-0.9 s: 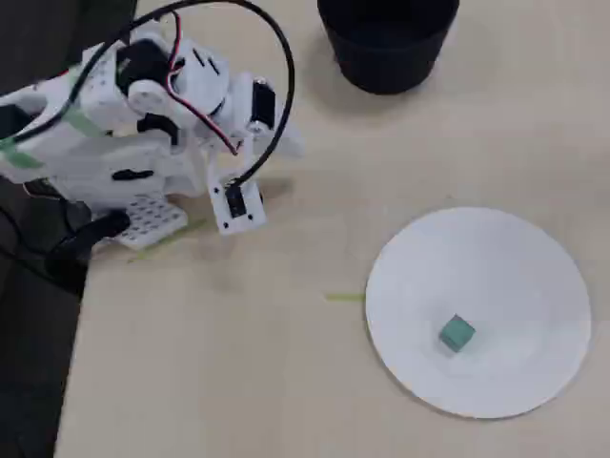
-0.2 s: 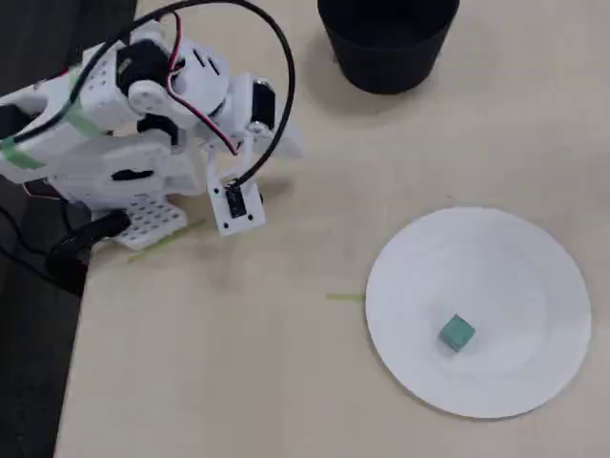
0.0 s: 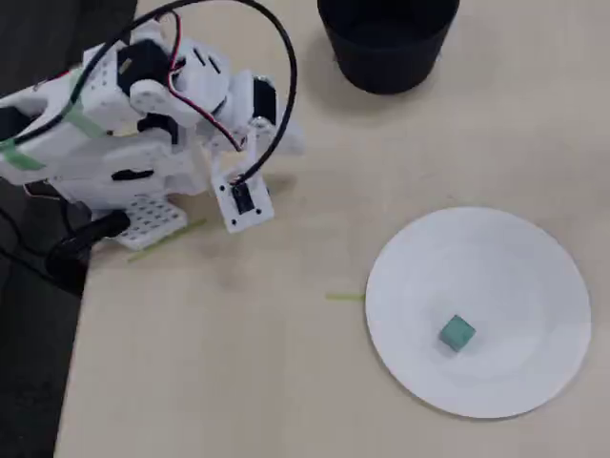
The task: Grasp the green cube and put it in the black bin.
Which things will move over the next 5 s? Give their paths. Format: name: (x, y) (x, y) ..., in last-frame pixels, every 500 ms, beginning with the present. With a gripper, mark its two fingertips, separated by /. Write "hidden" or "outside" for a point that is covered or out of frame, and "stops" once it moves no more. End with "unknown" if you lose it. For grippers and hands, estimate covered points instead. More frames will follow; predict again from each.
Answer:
green cube: (457, 333) (457, 333) (457, 333) (457, 333) (457, 333) (457, 334) (457, 334) (460, 329) (476, 302) (511, 150) hidden
white robot gripper: (303, 152)/(299, 145) (346, 56)/(342, 49) (453, 153)/(437, 149) (450, 277)/(420, 251) (467, 307)/(436, 282) (468, 320)/(439, 297) (469, 332)/(442, 312) (473, 336)/(448, 319) (489, 306)/(464, 292) (526, 145)/(497, 145) outside

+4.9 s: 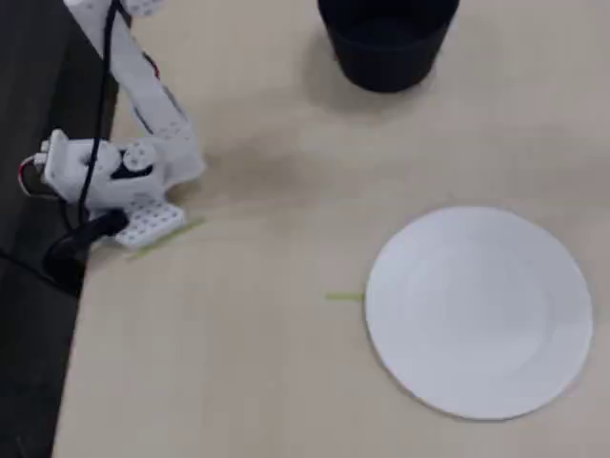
green cube: hidden hidden hidden (379, 22) hidden (360, 32) stops
white robot gripper: outside outside outside (396, 5)/(367, 0) outside (290, 102)/(287, 94) (295, 124)/(291, 117) (299, 147)/(296, 140) (302, 160)/(298, 154) stops

